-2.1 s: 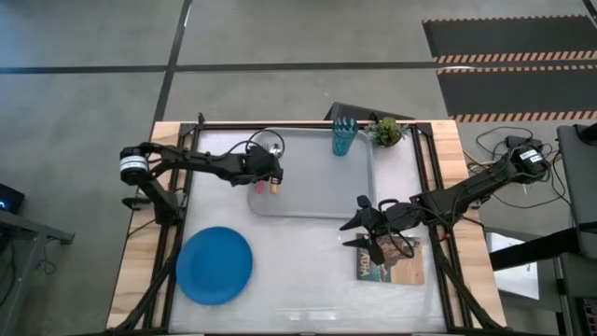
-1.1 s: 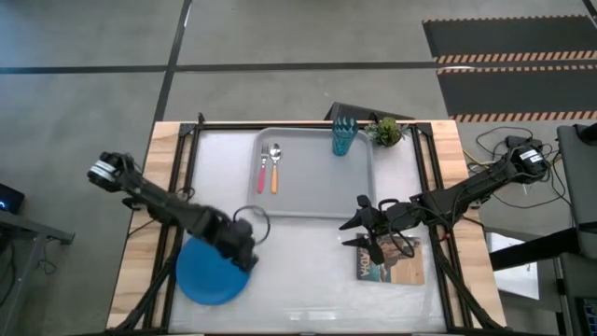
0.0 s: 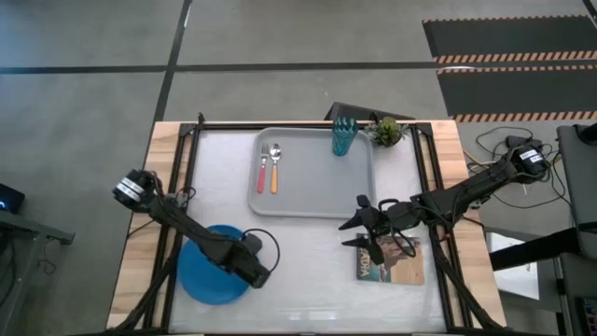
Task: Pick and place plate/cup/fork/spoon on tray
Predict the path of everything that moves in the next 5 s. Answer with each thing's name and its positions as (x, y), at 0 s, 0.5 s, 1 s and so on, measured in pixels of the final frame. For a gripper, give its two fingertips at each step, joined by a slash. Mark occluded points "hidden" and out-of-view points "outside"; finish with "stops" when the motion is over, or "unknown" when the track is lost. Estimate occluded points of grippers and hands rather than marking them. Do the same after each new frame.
blue plate: (215, 264) (248, 266) (248, 266) (249, 266) (249, 266) (261, 254) (273, 243) (285, 227) (305, 205) (310, 197) (309, 192)
robot's left gripper: (254, 270)/(254, 270) (289, 268)/(289, 268) (249, 234)/(250, 235) (234, 227)/(240, 233) (234, 233)/(241, 238) (238, 236)/(241, 238) (250, 232)/(250, 232) (266, 200)/(266, 200) (280, 180)/(280, 180) (283, 170)/(283, 170) (281, 166)/(281, 166)

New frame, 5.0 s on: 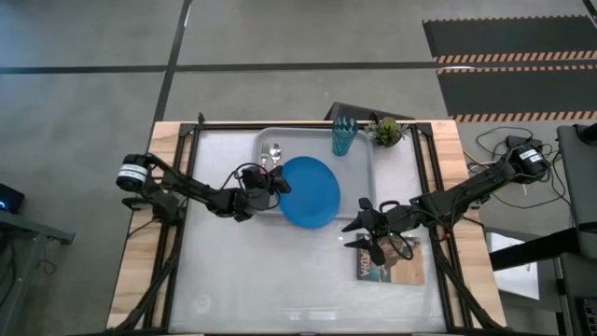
blue plate: (309, 192) (308, 185) (308, 179) stops
robot's left gripper: (281, 166)/(281, 166) (281, 170)/(287, 170) (295, 188)/(300, 194) (294, 211)/(294, 213) (257, 205)/(257, 205) (244, 207)/(244, 207) (237, 215)/(237, 215) (230, 213)/(230, 213) (233, 215)/(233, 215) (237, 217)/(237, 217) (241, 219)/(241, 219)
robot's right gripper: (343, 245)/(341, 233) (343, 245)/(341, 233) (344, 244)/(342, 232) (346, 245)/(344, 233) (364, 228)/(361, 214) (384, 219)/(381, 204) (393, 217)/(390, 202) (392, 216)/(389, 203) (387, 219)/(384, 205) stops

